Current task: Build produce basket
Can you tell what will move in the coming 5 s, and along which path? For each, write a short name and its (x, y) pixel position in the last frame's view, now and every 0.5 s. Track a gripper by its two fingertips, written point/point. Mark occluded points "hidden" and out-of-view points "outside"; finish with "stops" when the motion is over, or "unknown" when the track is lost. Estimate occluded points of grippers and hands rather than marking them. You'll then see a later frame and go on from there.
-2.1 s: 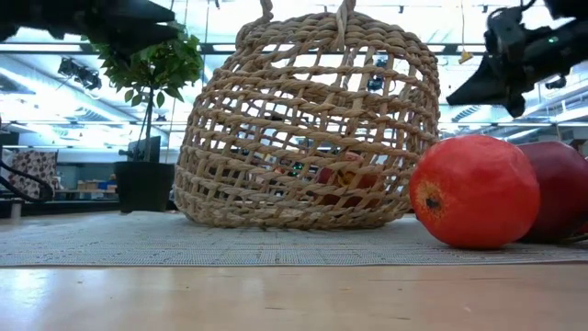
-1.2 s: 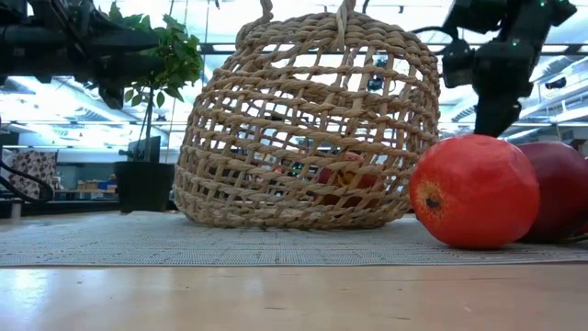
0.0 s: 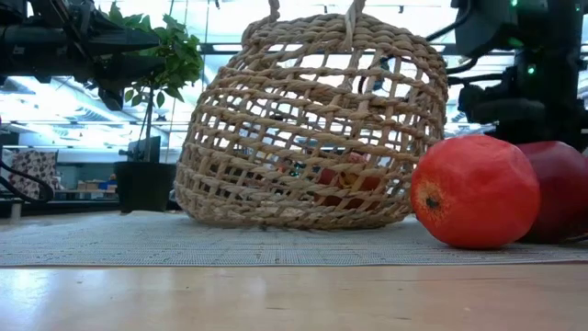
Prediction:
red-orange fruit: hidden hidden (520, 131) (446, 53) hidden hidden hidden hidden hidden (336, 1) (335, 1)
robot's right gripper: (522, 194)/(551, 191) (521, 211)/(555, 207) (498, 177)/(532, 179) (416, 47)/(442, 63) outside outside outside outside outside outside outside/(333, 5)

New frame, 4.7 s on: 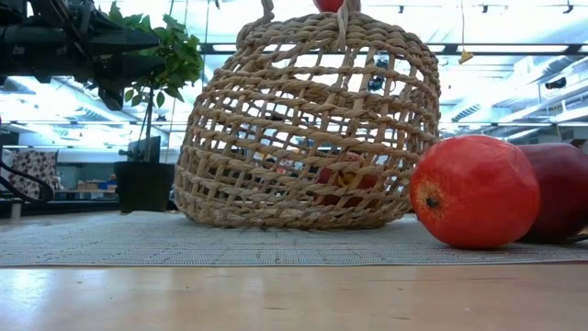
red-orange fruit: (336, 1) (334, 2) hidden hidden (312, 6) (325, 98) (345, 157) (355, 178) (356, 182) stops
robot's right gripper: outside outside/(332, 4) outside outside outside (302, 106)/(308, 116) (335, 156)/(336, 160) (343, 148)/(345, 151) (340, 55)/(347, 67) outside/(378, 15) (462, 16)/(464, 61)

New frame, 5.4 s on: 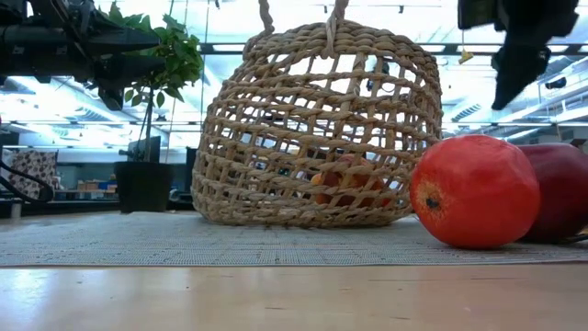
red pomegranate: (475, 192) (475, 192) (475, 192) (475, 192) (477, 192) (480, 192) (483, 192) (472, 68) hidden hidden hidden
robot's right gripper: (499, 84)/(497, 111) (463, 68)/(463, 117) (404, 66)/(403, 115) (416, 128)/(432, 155) (417, 108)/(445, 132) (424, 201)/(456, 196) (436, 192)/(463, 190) (430, 70)/(447, 89) outside outside outside

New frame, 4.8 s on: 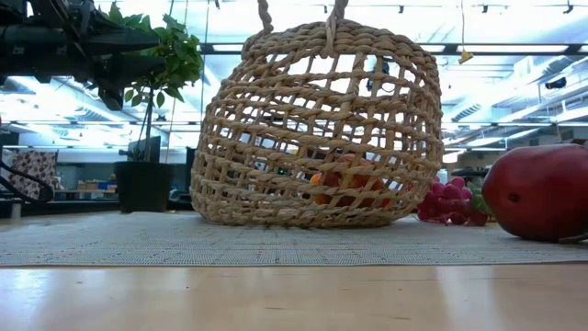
red-orange fruit: (356, 183) (356, 183) (356, 183) (356, 183) (356, 183) (370, 183) (374, 183) stops
red pomegranate: hidden hidden (337, 1) (341, 2) (313, 122) (324, 177) (330, 183) stops
robot's right gripper: outside outside outside (349, 21)/outside (348, 25)/outside (342, 23)/(331, 25) (388, 4)/(381, 36) (499, 8)/(484, 52) (496, 108)/(493, 145) (470, 117)/(467, 138) (487, 145)/(479, 152)

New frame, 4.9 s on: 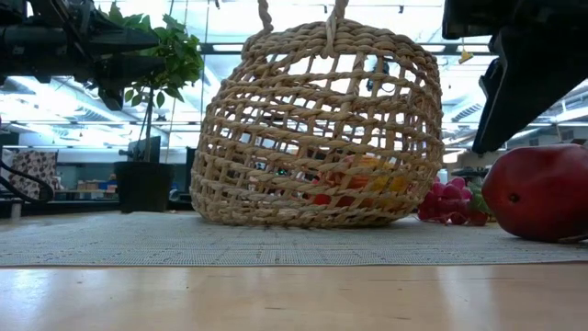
dark red mango: (544, 192) (544, 192) (543, 190) (541, 177) (539, 164) (504, 67) (413, 0) hidden hidden (312, 1) (311, 6)
robot's right gripper: (483, 146)/(476, 152) (500, 152)/(482, 157) (510, 162)/(490, 166) (537, 191)/(505, 188) (519, 167)/(495, 166) (481, 56)/(468, 74) outside outside outside outside (321, 11)/outside

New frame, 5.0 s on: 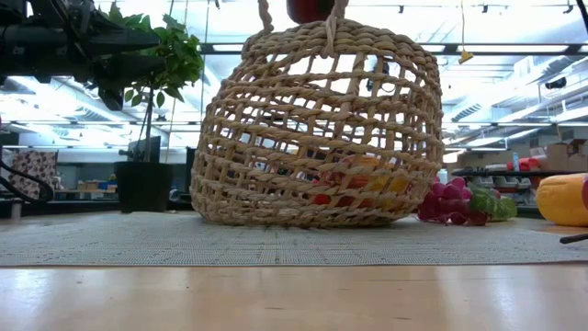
dark red mango: (311, 6) (312, 7) (336, 35) (356, 69) (359, 117) (391, 141) (403, 151) stops
robot's right gripper: (321, 11)/outside (313, 7)/outside (318, 22)/(329, 37) (331, 54)/(360, 72) (335, 109)/(359, 124) (326, 77)/(348, 97) (398, 12)/(420, 19) (450, 96)/(459, 99) (493, 166)/(480, 161) (510, 160)/(499, 159) (549, 161)/(582, 150)

